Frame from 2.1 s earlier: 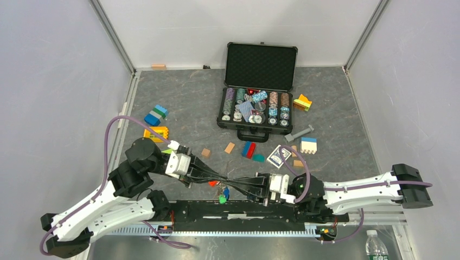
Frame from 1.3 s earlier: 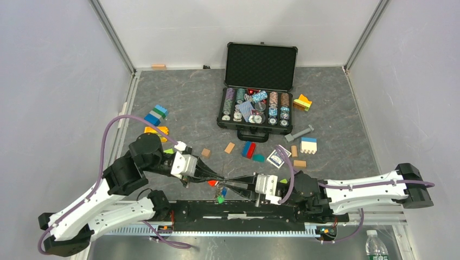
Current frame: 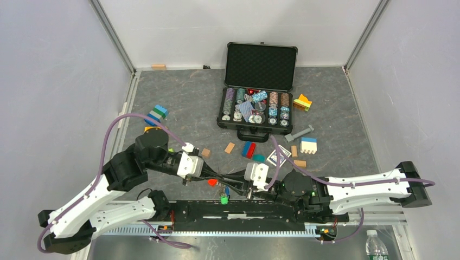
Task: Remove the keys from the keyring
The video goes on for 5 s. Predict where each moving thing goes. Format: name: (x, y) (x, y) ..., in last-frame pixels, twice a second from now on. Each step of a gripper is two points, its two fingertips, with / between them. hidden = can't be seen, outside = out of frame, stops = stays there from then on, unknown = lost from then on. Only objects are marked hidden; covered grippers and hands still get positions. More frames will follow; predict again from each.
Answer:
keyring with blue and green keys: (224, 187) (222, 188) (219, 190) (218, 191) (219, 190) (219, 190) (224, 189) (233, 187) (236, 191) (233, 200) (233, 193)
robot's left gripper: (223, 179)/(223, 179) (222, 180)/(222, 180) (219, 184)/(219, 184) (219, 184)/(219, 184) (219, 184)/(219, 184) (219, 184)/(219, 184) (218, 182)/(218, 183) (213, 175)/(212, 186) (223, 171)/(222, 180) (231, 177)/(230, 185) (225, 185)/(223, 192)
robot's right gripper: (219, 177)/(220, 174) (219, 178)/(221, 172) (219, 178)/(221, 171) (220, 185)/(221, 177) (217, 188)/(218, 181) (217, 184)/(217, 183) (219, 181)/(219, 181) (233, 177)/(233, 177) (235, 183)/(235, 183) (236, 194)/(236, 194) (239, 192)/(239, 192)

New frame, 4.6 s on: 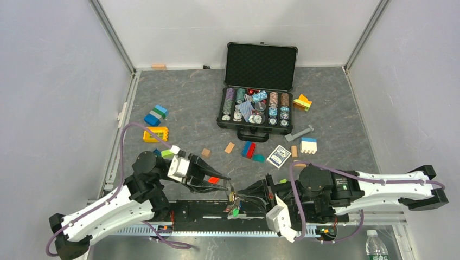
keyring with blue and green keys: (233, 201) (233, 191) (234, 185) (236, 183) (238, 184) (239, 184) (240, 184) (238, 182) (236, 180) (235, 178) (236, 176)
robot's left gripper: (231, 179)/(229, 187) (225, 185)/(223, 191) (228, 171)/(228, 178) (232, 173)/(230, 183) (236, 169)/(235, 181) (239, 171)/(237, 183) (238, 179)/(237, 181) (237, 180)/(237, 180) (237, 178)/(237, 178) (237, 177)/(237, 177) (236, 174)/(236, 174)
robot's right gripper: (237, 194)/(237, 194) (239, 190)/(239, 190) (240, 181)/(240, 181) (241, 178)/(241, 178) (240, 178)/(240, 178) (240, 179)/(240, 179) (239, 179)/(239, 179) (239, 177)/(239, 177) (238, 174)/(238, 174) (237, 171)/(237, 171) (237, 168)/(237, 168)

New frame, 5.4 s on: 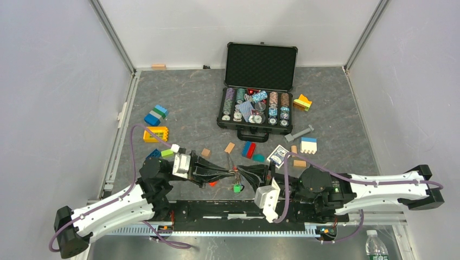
keyring with blue and green keys: (236, 175) (236, 172) (236, 173) (236, 172) (239, 174) (240, 174) (242, 174) (243, 180) (241, 184) (239, 186) (239, 194)
robot's left gripper: (235, 173)/(235, 173) (235, 171)/(235, 171) (236, 171)/(236, 171) (236, 169)/(236, 169) (236, 168)/(236, 168) (237, 168)/(237, 168) (237, 169)/(237, 169) (238, 172)/(238, 172) (238, 174)/(238, 174) (236, 179)/(236, 179) (236, 187)/(236, 187)
robot's right gripper: (237, 166)/(237, 166) (237, 163)/(237, 163) (237, 163)/(237, 163) (238, 162)/(238, 162) (239, 163)/(239, 163) (238, 164)/(238, 164) (237, 166)/(237, 166) (237, 171)/(237, 171) (235, 173)/(235, 173) (234, 180)/(234, 180) (233, 189)/(233, 189)

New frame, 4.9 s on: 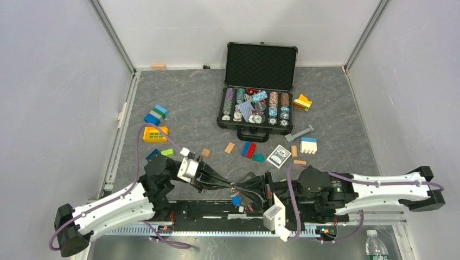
keyring with blue and green keys: (239, 194) (239, 196) (239, 196) (239, 195) (237, 191) (236, 186) (239, 182) stops
robot's left gripper: (236, 185)/(236, 185) (236, 188)/(236, 188) (236, 187)/(236, 187) (236, 187)/(236, 187) (235, 185)/(235, 185) (235, 179)/(235, 179) (236, 175)/(236, 175) stops
robot's right gripper: (233, 188)/(233, 188) (235, 190)/(235, 190) (237, 189)/(237, 189) (238, 189)/(238, 189) (237, 183)/(237, 183) (235, 178)/(235, 178) (237, 173)/(237, 173) (237, 171)/(237, 171) stops

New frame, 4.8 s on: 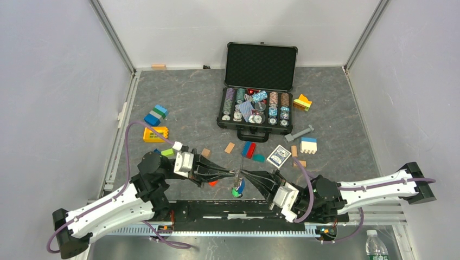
robot's right gripper: (240, 170)/(240, 170) (241, 170)/(241, 170) (242, 170)/(242, 170) (243, 170)/(243, 170) (248, 165)/(248, 165) (240, 186)/(242, 178) (230, 189)/(230, 186) (234, 186)/(235, 180) (232, 183)/(234, 176) (230, 182)/(232, 176) (229, 184)/(232, 175)

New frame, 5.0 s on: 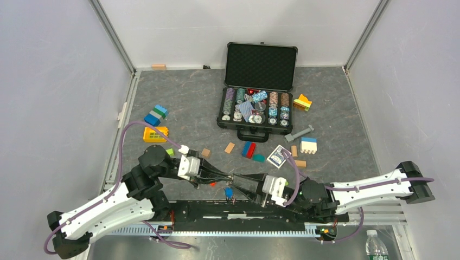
keyring with blue and green keys: (232, 186) (233, 185) (233, 184) (235, 178) (236, 176) (238, 179) (239, 179) (234, 181) (236, 178) (236, 179) (234, 181)
robot's left gripper: (232, 177)/(232, 177) (232, 175)/(232, 175) (232, 175)/(232, 175) (232, 172)/(232, 172) (233, 171)/(233, 171) (234, 171)/(234, 171) (235, 171)/(235, 171) (236, 171)/(236, 171) (236, 169)/(236, 169) (236, 169)/(236, 169) (237, 173)/(237, 173)
robot's right gripper: (229, 184)/(232, 175) (230, 183)/(232, 176) (230, 176)/(231, 174) (233, 171)/(233, 171) (237, 168)/(237, 168) (239, 168)/(239, 168) (242, 167)/(242, 167) (245, 164)/(245, 164) (234, 182)/(237, 173) (235, 175)/(240, 167) (234, 175)/(238, 169)

